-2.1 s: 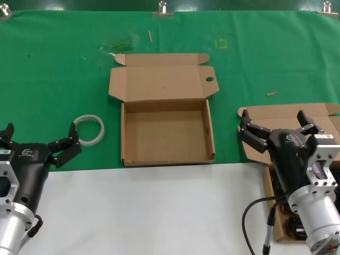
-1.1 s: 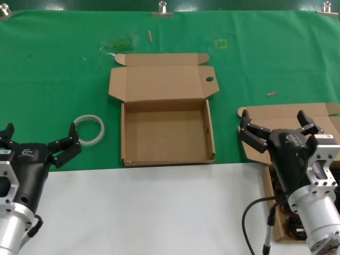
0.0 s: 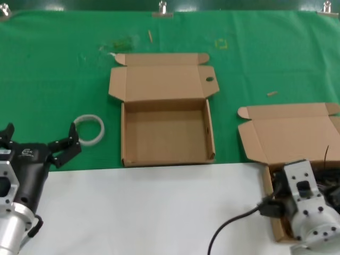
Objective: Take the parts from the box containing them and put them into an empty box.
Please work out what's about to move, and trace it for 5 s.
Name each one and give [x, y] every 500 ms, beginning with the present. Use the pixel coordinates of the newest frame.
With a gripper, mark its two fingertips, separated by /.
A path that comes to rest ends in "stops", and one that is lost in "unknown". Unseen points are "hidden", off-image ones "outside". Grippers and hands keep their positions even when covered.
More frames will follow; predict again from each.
bundled black power cable: [320, 177] [320, 177] [320, 177] [320, 177] [320, 177] [320, 177] [320, 177] [320, 177] [320, 177] [321, 177] [318, 166]
robot's right gripper: [268, 196]/[324, 183] [305, 220]/outside [327, 212]/outside outside outside outside [339, 204]/outside [339, 202]/outside outside outside outside

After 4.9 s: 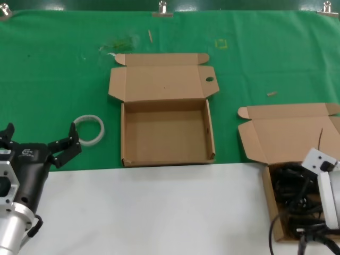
bundled black power cable: [320, 171] [308, 149] [274, 134] [245, 113] [222, 106] [195, 103] [175, 97] [182, 115] [186, 123] [185, 124] [183, 125]
robot's right gripper: outside [332, 159]/[339, 148] [293, 145]/[299, 134] [261, 122]/[267, 112] [239, 117]/[245, 107] [211, 111]/[217, 101] [189, 105]/[195, 96] [196, 125]/[203, 116] [200, 134]/[207, 125] [202, 140]/[210, 132] [198, 139]/[205, 130]

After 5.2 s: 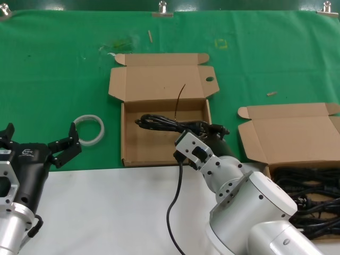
bundled black power cable: [182, 125] [177, 125] [173, 125] [168, 124] stops
robot's right gripper: [195, 137]/[202, 128] [190, 133]/[197, 125] [175, 129]/[184, 120] [173, 132]/[187, 117] [169, 138]/[193, 114] [171, 133]/[209, 105] [184, 118]/[232, 98] [203, 108]/[255, 96] [223, 105]/[277, 100] [244, 109]/[297, 110] [249, 111]/[302, 113]

